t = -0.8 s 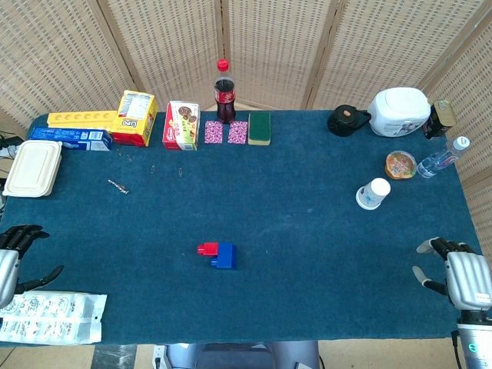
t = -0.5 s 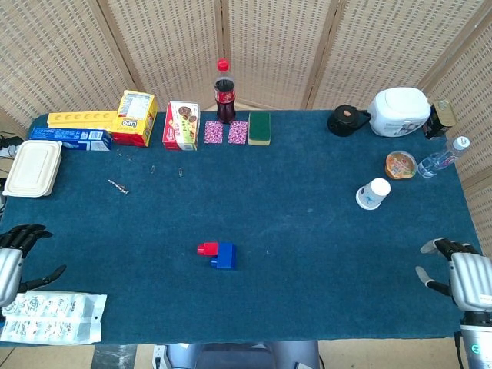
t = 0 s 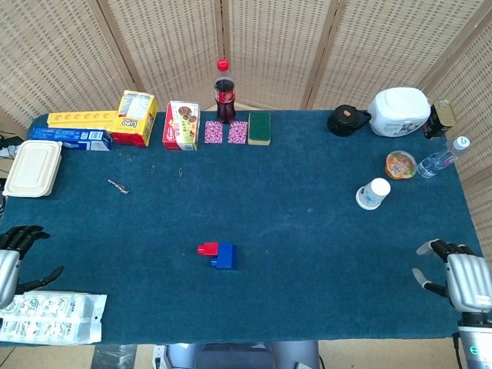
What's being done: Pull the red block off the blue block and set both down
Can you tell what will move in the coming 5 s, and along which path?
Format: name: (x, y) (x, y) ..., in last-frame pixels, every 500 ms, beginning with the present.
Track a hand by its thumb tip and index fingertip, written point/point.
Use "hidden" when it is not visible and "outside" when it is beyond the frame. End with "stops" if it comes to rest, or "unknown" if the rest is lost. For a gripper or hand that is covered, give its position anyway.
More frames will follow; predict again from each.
red block: (208, 249) (208, 249) (208, 249) (208, 249) (208, 249) (208, 249) (207, 245) (210, 240) (220, 238) (230, 231) (239, 227)
blue block: (224, 256) (224, 256) (224, 256) (224, 256) (224, 256) (224, 256) (224, 252) (226, 248) (236, 246) (246, 241) (254, 238)
left robot hand: (63, 267)/(50, 235) (60, 261)/(47, 230) (59, 257)/(46, 226) (61, 253)/(48, 222) (58, 251)/(45, 220) (52, 251)/(37, 221) (50, 251)/(36, 221) (58, 253)/(45, 221) (115, 260)/(116, 226) (179, 256)/(188, 224) (215, 248)/(228, 222)
right robot hand: (414, 269)/(417, 252) (365, 271)/(364, 250) (309, 283)/(297, 244) (265, 290)/(245, 238) (246, 284)/(226, 234) (236, 276)/(218, 228) (232, 270)/(219, 232) (231, 263)/(223, 233) (242, 263)/(233, 231) (251, 258)/(244, 225) (258, 255)/(252, 221)

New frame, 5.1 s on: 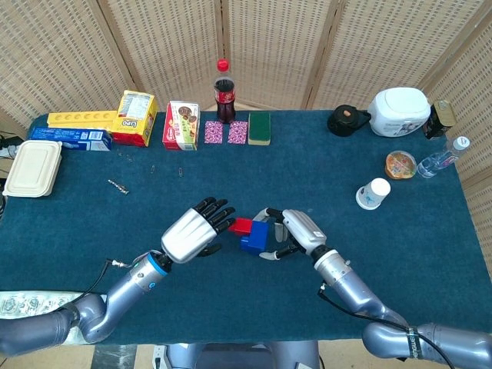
red block: (241, 226) (247, 224) (250, 224) (252, 224) (248, 223) (223, 219) (178, 223) (168, 232) (189, 234) (195, 232) (195, 231)
blue block: (256, 238) (261, 235) (264, 235) (266, 234) (268, 231) (270, 224) (270, 232) (280, 236) (290, 238) stops
left robot hand: (221, 246)/(234, 221) (235, 241)/(249, 219) (244, 236)/(259, 218) (249, 234)/(263, 219) (245, 232)/(257, 218) (220, 228)/(232, 213) (176, 232)/(187, 214) (167, 240)/(178, 220) (178, 243)/(195, 216) (161, 237)/(178, 199) (147, 232)/(162, 186)
right robot hand: (260, 254)/(254, 221) (265, 253)/(259, 218) (269, 253)/(263, 217) (271, 252)/(266, 216) (273, 248)/(268, 214) (277, 240)/(272, 208) (278, 246)/(273, 216) (287, 249)/(282, 221) (290, 246)/(281, 207) (299, 232)/(292, 197) (305, 222)/(301, 192)

